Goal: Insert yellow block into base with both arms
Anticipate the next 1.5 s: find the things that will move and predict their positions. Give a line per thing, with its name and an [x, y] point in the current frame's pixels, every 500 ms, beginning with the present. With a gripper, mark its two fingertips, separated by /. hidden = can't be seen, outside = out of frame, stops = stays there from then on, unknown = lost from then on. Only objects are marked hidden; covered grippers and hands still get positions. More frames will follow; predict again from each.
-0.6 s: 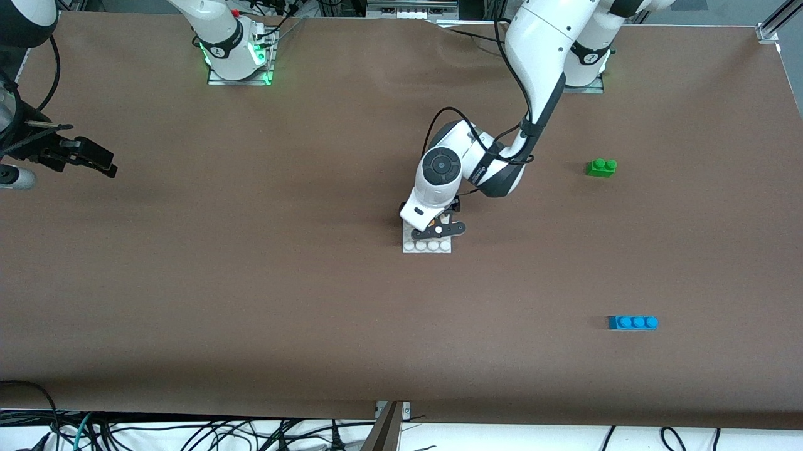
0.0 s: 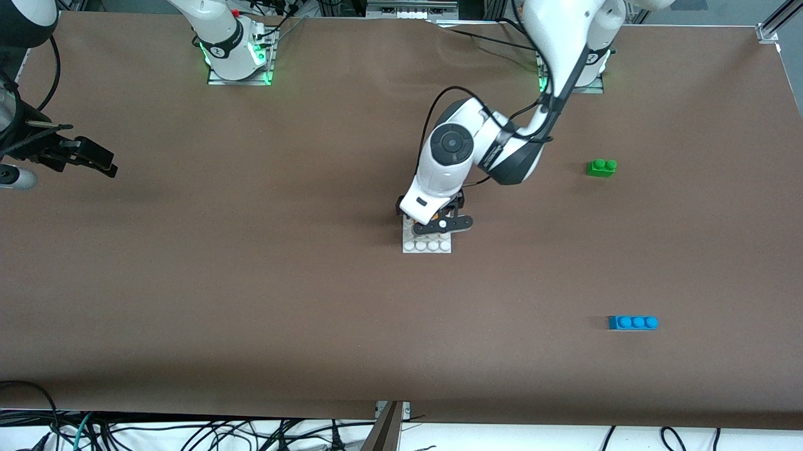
robot's left gripper: [408, 215]/[443, 210] [480, 185]/[520, 180] [599, 131]/[649, 136] [636, 130]/[686, 137]

